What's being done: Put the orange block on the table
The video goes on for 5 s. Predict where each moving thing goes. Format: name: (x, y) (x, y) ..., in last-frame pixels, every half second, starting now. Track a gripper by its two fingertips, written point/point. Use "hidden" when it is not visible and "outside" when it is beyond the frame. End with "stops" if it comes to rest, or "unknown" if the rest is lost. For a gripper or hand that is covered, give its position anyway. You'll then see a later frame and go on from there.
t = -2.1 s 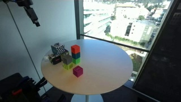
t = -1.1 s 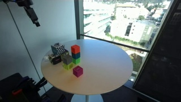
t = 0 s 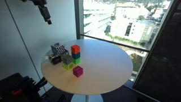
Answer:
gripper: (50, 24)/(47, 22) (56, 25)/(53, 23) (63, 28)/(58, 26) (69, 32)/(63, 30) (75, 34)/(68, 32) (74, 34)/(68, 32) (75, 35)/(69, 33) (78, 39)/(72, 36) (79, 42)/(73, 39) (78, 46)/(72, 43) (78, 47)/(72, 44)

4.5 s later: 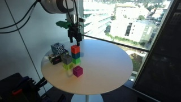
orange block: (75, 49) (75, 49) (75, 49) (75, 49) (76, 49) (80, 48) (83, 51) (85, 55) (87, 58) stops
gripper: (78, 46)/(72, 43) (78, 48)/(72, 44) (78, 49)/(72, 46) (77, 50)/(74, 48) (78, 49)/(75, 47) (82, 48)/(79, 46) (85, 51)/(81, 49) (88, 56)/(84, 53) (89, 59)/(85, 56) stops

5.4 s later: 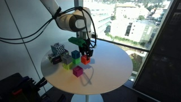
orange block: (85, 60) (84, 62) (85, 64) (85, 65) (86, 65) stops
gripper: (88, 60)/(84, 58) (87, 62)/(83, 60) (87, 65)/(83, 62) (87, 66)/(83, 63) (88, 66)/(84, 63) (89, 66)/(85, 63) (90, 66)/(84, 62) (92, 66)/(84, 61) (91, 63)/(84, 58) (88, 60)/(81, 55) (85, 55)/(77, 51)

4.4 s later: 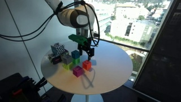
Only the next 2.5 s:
gripper: (89, 60)/(81, 56) (86, 56)/(78, 52) (81, 50)/(73, 46) (79, 42)/(70, 39) (79, 36)/(69, 33) (78, 35)/(68, 31)

